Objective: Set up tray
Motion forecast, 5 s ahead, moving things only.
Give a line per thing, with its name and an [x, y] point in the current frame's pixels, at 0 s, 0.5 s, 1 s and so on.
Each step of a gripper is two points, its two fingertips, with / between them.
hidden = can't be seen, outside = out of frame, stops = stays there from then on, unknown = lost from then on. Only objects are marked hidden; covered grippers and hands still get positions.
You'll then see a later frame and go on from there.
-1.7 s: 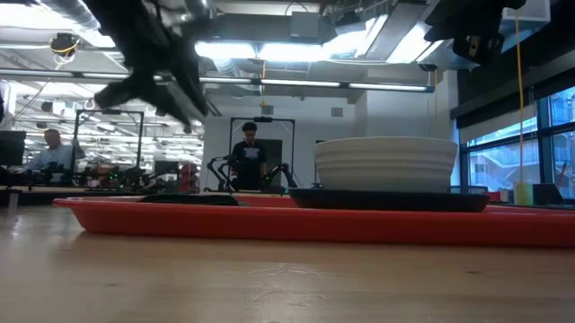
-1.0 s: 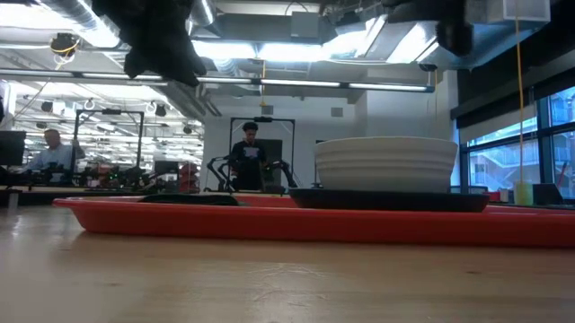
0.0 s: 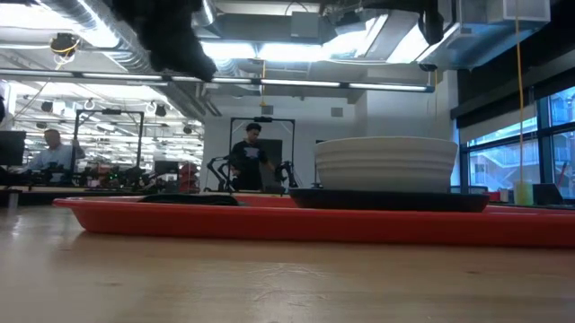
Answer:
robot's left gripper: [211, 80]/[214, 74] [261, 76]/[261, 71] [295, 123]/[292, 125] [294, 129]/[292, 134] [290, 131]/[289, 136] [293, 129]/[291, 137] [286, 118]/[289, 129] [303, 140]/[298, 145] [311, 183]/[305, 188] [315, 199]/[311, 202] [306, 205]/[303, 209]
robot's right gripper: outside/[362, 6] outside/[363, 7] [373, 28]/[376, 37] [379, 39]/[382, 48] [379, 39]/[382, 48] [380, 42]/[384, 51] [383, 46]/[386, 55] [386, 55]/[389, 63] [379, 66]/[383, 73] [376, 72]/[380, 79] [374, 76]/[378, 83]

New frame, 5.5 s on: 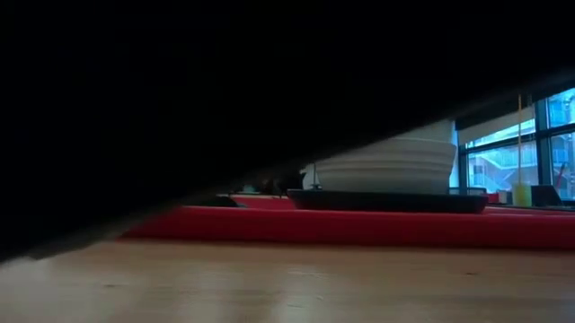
gold spoon: hidden hidden hidden hidden hidden hidden hidden hidden [243, 135] [250, 84] [228, 131]
robot's left gripper: [304, 207]/[303, 209] [304, 207]/[303, 209] [304, 207]/[303, 209] [304, 207]/[303, 209] [304, 207]/[301, 209] [303, 208]/[303, 208] [279, 210]/[278, 211] [266, 209]/[265, 209] [249, 143]/[249, 143] [248, 98]/[248, 98] [209, 132]/[209, 132]

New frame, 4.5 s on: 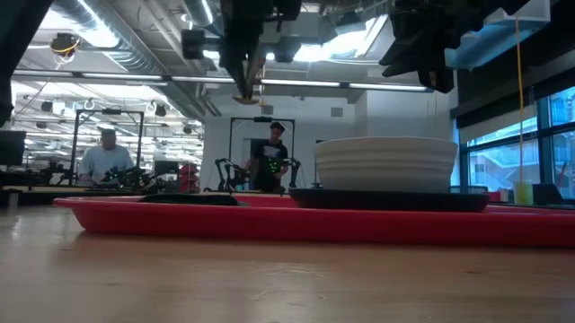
gold spoon: [250, 84] [228, 131] [206, 177] [204, 187] [206, 187] [209, 194] [213, 198] stops
dark green napkin: [192, 201] [192, 201] [192, 201] [192, 201] [192, 201] [191, 201] [190, 201] [188, 201] [180, 201] [171, 200] [171, 200]
robot's left gripper: [248, 98]/[248, 98] [209, 132]/[209, 132] [205, 187]/[205, 187] [210, 193]/[210, 193] [211, 192]/[211, 192] [198, 210]/[197, 210] [206, 210]/[206, 210] [207, 206]/[207, 206] [208, 205]/[208, 205] [211, 205]/[211, 205] [216, 204]/[208, 205]

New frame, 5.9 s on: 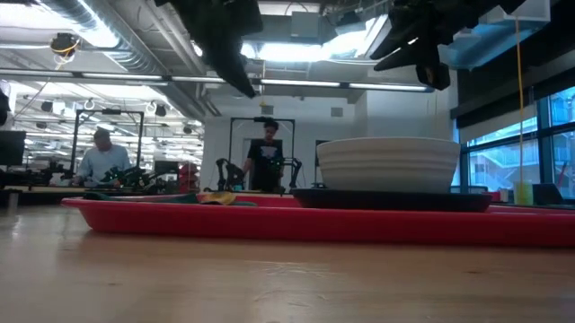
gold fork: hidden hidden hidden hidden hidden hidden hidden [486, 172] [388, 125] [304, 101] [286, 93]
robot's left gripper: [254, 99]/[251, 97] [282, 31]/[282, 22] [251, 46]/[253, 39] [247, 62]/[249, 56] [247, 62]/[248, 57] [247, 62]/[248, 57] [246, 64]/[248, 59] [244, 57]/[246, 52] [247, 48]/[247, 44] [231, 59]/[234, 53] [235, 55]/[243, 36]
robot's right gripper: [371, 62]/[374, 71] [410, 81]/[415, 88] [497, 120]/[505, 122] [510, 166]/[530, 168] [525, 212]/[552, 215] [546, 229]/[563, 230] [556, 226]/[557, 226] [505, 143]/[505, 143] [341, 22]/[342, 22] [285, 91]/[285, 91] [266, 83]/[266, 83]

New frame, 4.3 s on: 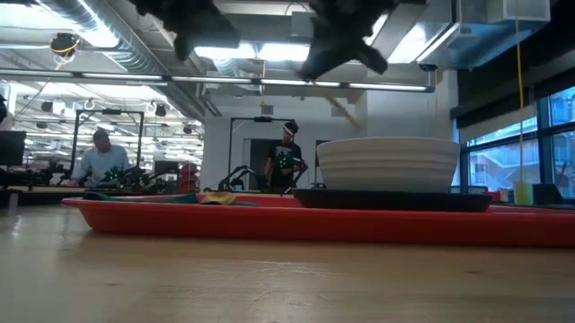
gold fork: [322, 93] [290, 95] [283, 91] [278, 87] [270, 85] [252, 84] [230, 117] [225, 161] [229, 154] [227, 157] [223, 174]
robot's left gripper: [241, 44]/[242, 38] [232, 60]/[238, 45] [237, 54]/[245, 32] [239, 59]/[246, 42] [243, 51]/[243, 51] [243, 49]/[243, 49] [240, 67]/[240, 67] [250, 130]/[250, 130] [255, 118]/[255, 118] [249, 126]/[249, 126] [249, 145]/[249, 145]
robot's right gripper: [303, 79]/[303, 79] [265, 81]/[265, 81] [265, 83]/[265, 84] [254, 75]/[255, 76] [255, 76]/[256, 77] [300, 82]/[317, 93] [372, 39]/[386, 52] [388, 31]/[401, 44] [407, 70]/[419, 75] [414, 74]/[427, 79] [413, 74]/[427, 79]

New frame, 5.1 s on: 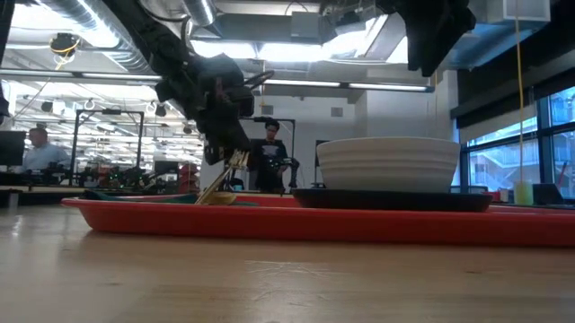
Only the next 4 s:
gold fork: [223, 177] [223, 181] [223, 184] [223, 188] [224, 195] [228, 200] stops
robot's left gripper: [250, 148]/[250, 148] [249, 162]/[249, 162] [252, 166]/[252, 166] [253, 166]/[253, 166] [250, 186]/[250, 186] [254, 190]/[254, 190] [255, 190]/[253, 188] [258, 126]/[256, 121] [185, 128]/[184, 127]

